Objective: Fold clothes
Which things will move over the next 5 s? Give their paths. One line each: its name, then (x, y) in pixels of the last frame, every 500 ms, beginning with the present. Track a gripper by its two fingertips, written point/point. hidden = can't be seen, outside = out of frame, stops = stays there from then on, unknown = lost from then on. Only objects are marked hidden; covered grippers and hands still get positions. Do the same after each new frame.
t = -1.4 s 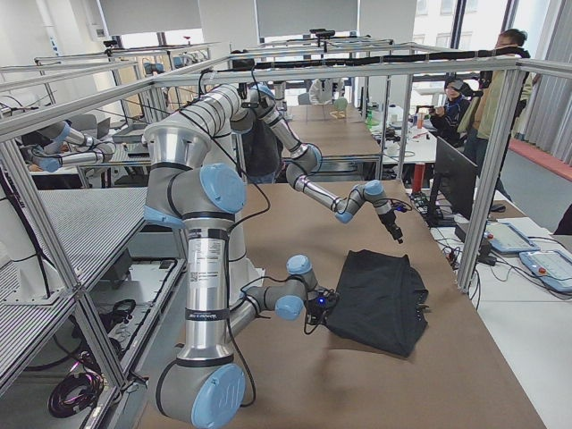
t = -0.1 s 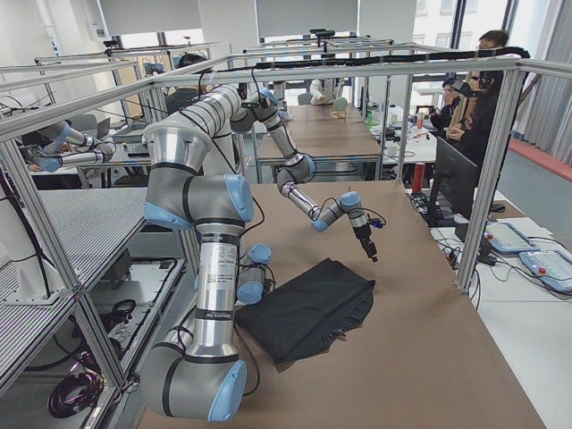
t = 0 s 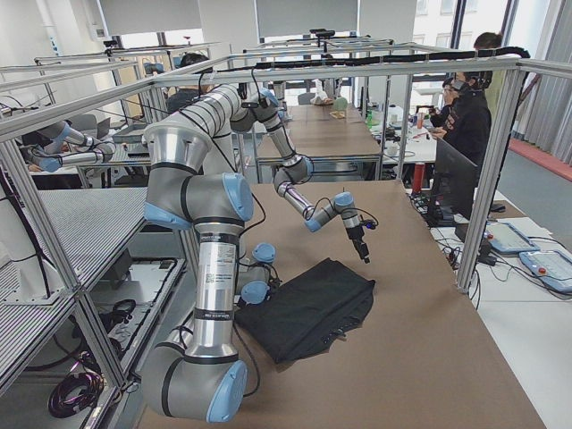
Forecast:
black T-shirt: (307, 311) (307, 311) (307, 311) (307, 311) (307, 311) (314, 308) (329, 303) (343, 297) (353, 295) (357, 297) (359, 298)
left gripper: (263, 305)/(268, 301) (266, 306)/(272, 304) (269, 308)/(275, 307) (271, 310)/(277, 309) (272, 311)/(278, 310) (274, 311)/(279, 310) (277, 312)/(281, 311) (280, 313)/(284, 312) (282, 313)/(286, 312) (284, 312)/(288, 311) (289, 309)/(294, 308)
right gripper: (366, 264)/(370, 262) (353, 262)/(358, 260) (341, 260)/(345, 258) (332, 259)/(336, 258) (329, 262)/(333, 261) (338, 261)/(341, 260) (359, 257)/(362, 256) (380, 253)/(383, 252) (396, 253)/(400, 252) (408, 260)/(412, 258) (407, 258)/(412, 256)

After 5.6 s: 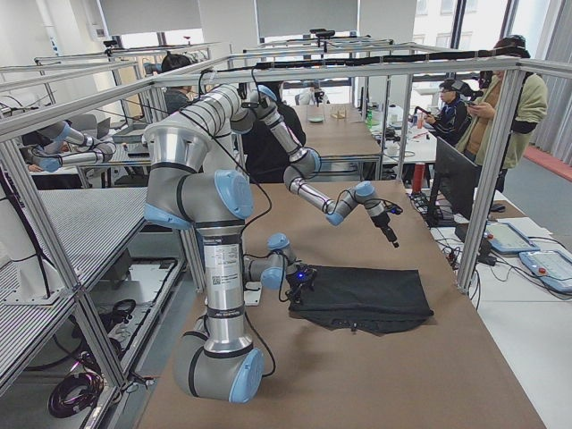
left gripper: (296, 304)/(302, 303) (296, 304)/(302, 303) (296, 304)/(302, 303) (295, 304)/(302, 304) (295, 305)/(301, 305) (294, 306)/(300, 305) (292, 308)/(298, 308) (286, 311)/(292, 310) (285, 308)/(292, 307) (301, 311)/(309, 310) (314, 319)/(322, 318)

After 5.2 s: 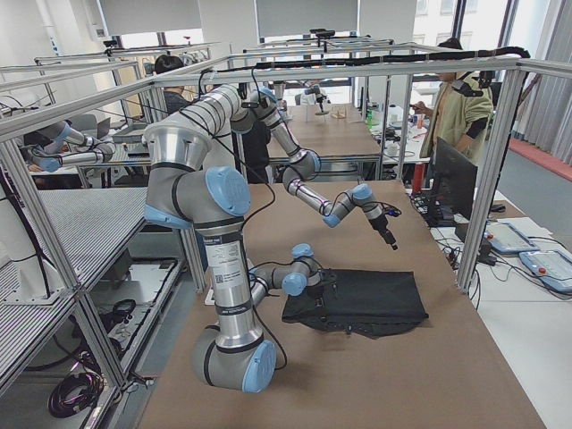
left gripper: (320, 323)/(327, 322) (323, 331)/(330, 330) (326, 339)/(332, 338) (342, 326)/(348, 326) (362, 325)/(368, 324) (372, 330)/(378, 329) (339, 322)/(345, 322) (305, 315)/(311, 316) (289, 315)/(295, 316) (282, 318)/(287, 320) (285, 314)/(289, 315)

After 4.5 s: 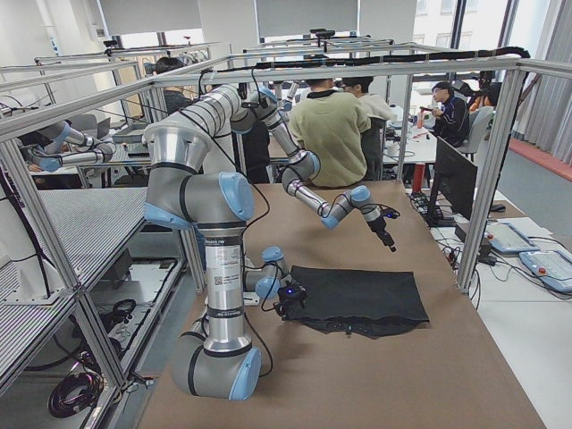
left gripper: (282, 318)/(287, 320) (285, 314)/(289, 315) (288, 310)/(291, 310) (289, 309)/(291, 309) (289, 309)/(291, 309) (289, 310)/(291, 310) (289, 310)/(291, 310) (289, 310)/(291, 310) (289, 304)/(291, 304) (294, 296)/(297, 296) (315, 284)/(318, 284)
right gripper: (392, 252)/(397, 250) (388, 252)/(392, 250) (383, 253)/(388, 250) (362, 257)/(367, 254) (331, 263)/(336, 261) (300, 269)/(305, 267) (291, 270)/(296, 268) (288, 269)/(292, 268) (287, 262)/(290, 261) (292, 254)/(295, 254) (317, 246)/(319, 245)

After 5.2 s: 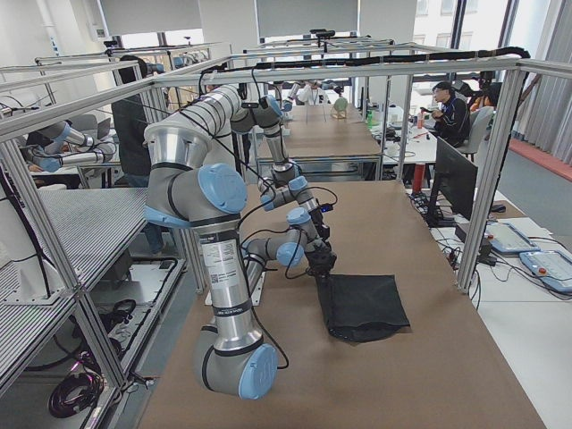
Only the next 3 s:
black T-shirt: (357, 301) (364, 302) (370, 304) (376, 305) stops
left gripper: (324, 279)/(326, 279) (351, 293)/(354, 292) (374, 309)/(380, 307) (398, 324)/(406, 321) (422, 351)/(432, 348) (445, 392)/(457, 391) (467, 427)/(481, 427)
right gripper: (326, 243)/(329, 242) (366, 250)/(369, 250) (379, 255)/(386, 254) (392, 259)/(403, 259) (395, 249)/(406, 250) (384, 224)/(393, 224) (374, 200)/(381, 200)

